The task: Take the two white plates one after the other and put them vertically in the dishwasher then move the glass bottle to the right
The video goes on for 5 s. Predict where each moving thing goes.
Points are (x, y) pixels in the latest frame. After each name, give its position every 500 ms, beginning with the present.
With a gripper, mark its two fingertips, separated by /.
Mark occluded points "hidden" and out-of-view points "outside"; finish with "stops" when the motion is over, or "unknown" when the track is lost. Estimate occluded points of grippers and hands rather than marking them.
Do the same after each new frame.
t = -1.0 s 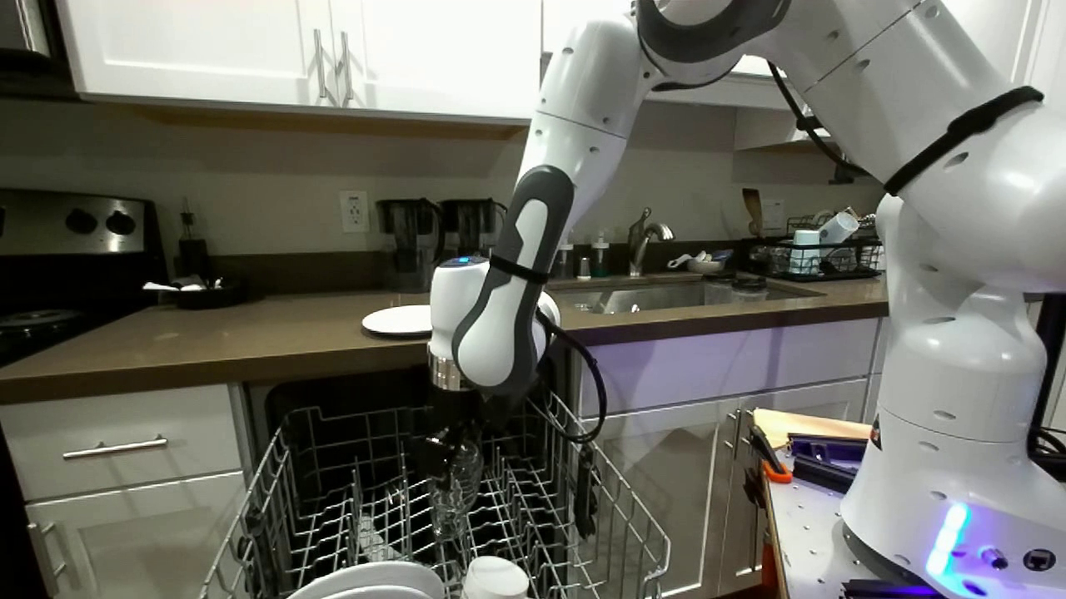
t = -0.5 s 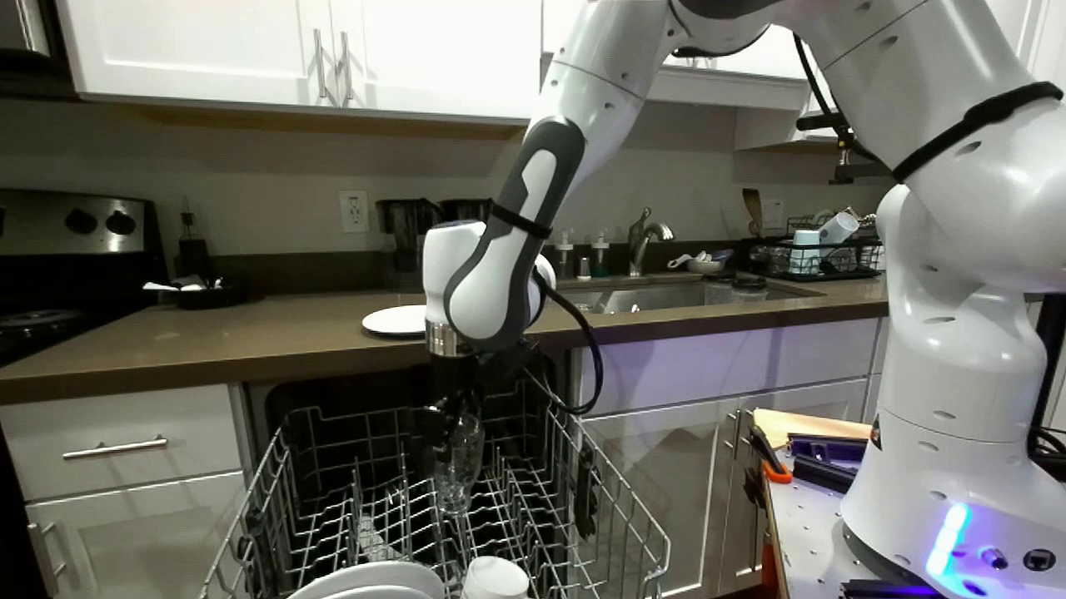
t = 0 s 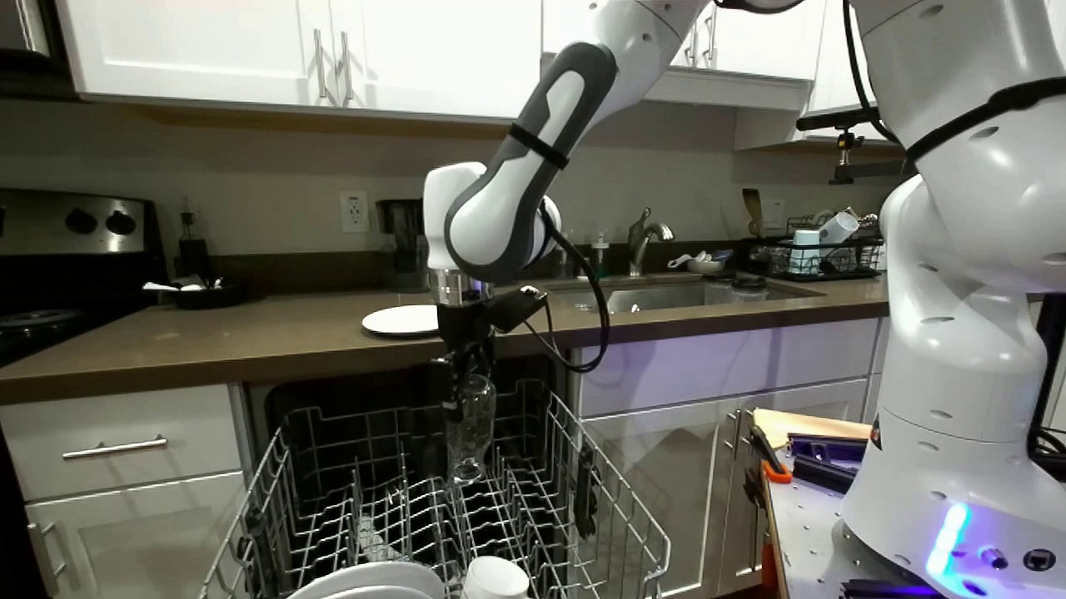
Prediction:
clear glass bottle: (470, 426) (497, 426) (524, 442) (536, 460) (547, 479) (554, 499) (555, 518) (556, 538) (556, 545) stops
gripper: (481, 398)/(456, 422) (508, 396)/(486, 420) (535, 411)/(514, 437) (549, 433)/(526, 460) (560, 446)/(538, 475) (567, 466)/(545, 497) (567, 486)/(545, 519) (566, 504)/(543, 539) stops

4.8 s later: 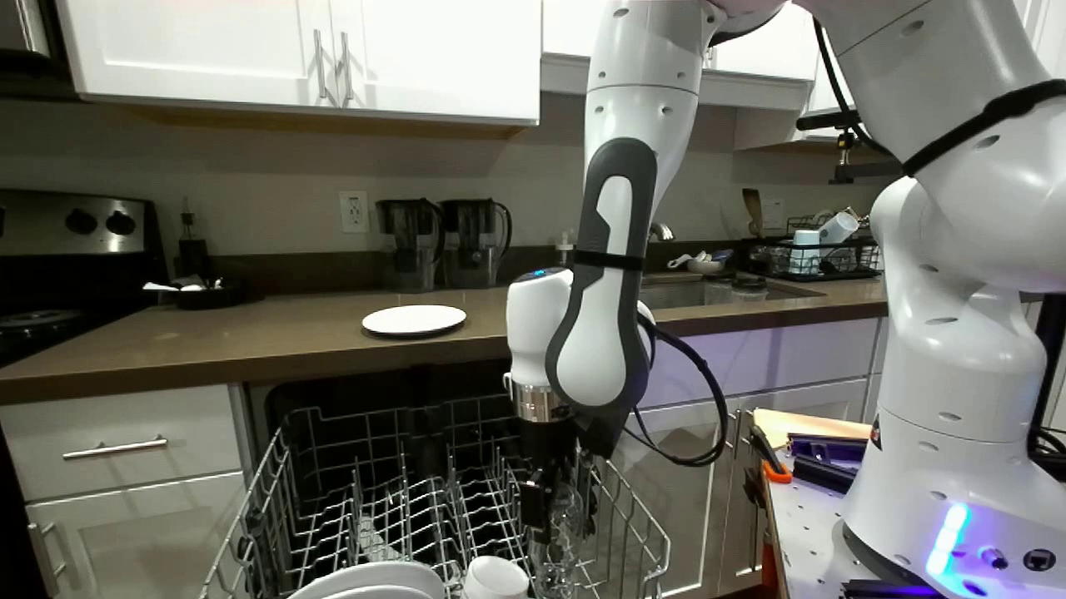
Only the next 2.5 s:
gripper: (563, 504)/(544, 541) (560, 508)/(541, 546) (558, 518)/(539, 556) (557, 514)/(535, 557) (558, 496)/(537, 537) (547, 452)/(524, 487)

